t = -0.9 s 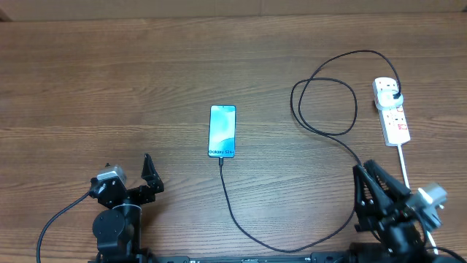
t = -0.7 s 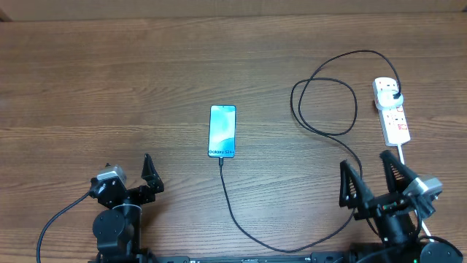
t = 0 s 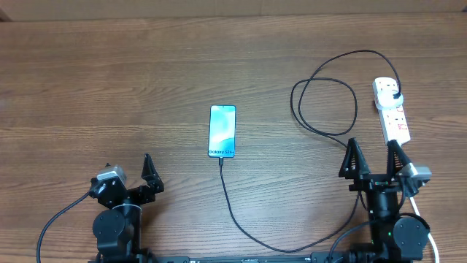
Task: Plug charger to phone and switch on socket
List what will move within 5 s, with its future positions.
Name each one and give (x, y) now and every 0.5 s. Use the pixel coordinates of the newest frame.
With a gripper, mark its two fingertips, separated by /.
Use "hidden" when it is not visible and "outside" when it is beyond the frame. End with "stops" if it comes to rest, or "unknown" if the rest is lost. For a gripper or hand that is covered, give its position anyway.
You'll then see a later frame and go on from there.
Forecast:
robot's right gripper: (353, 140)/(390, 141) (346, 142)/(381, 144) (340, 147)/(374, 151) (340, 147)/(374, 151) (341, 145)/(375, 147) (341, 145)/(375, 147) (345, 144)/(380, 148) stops

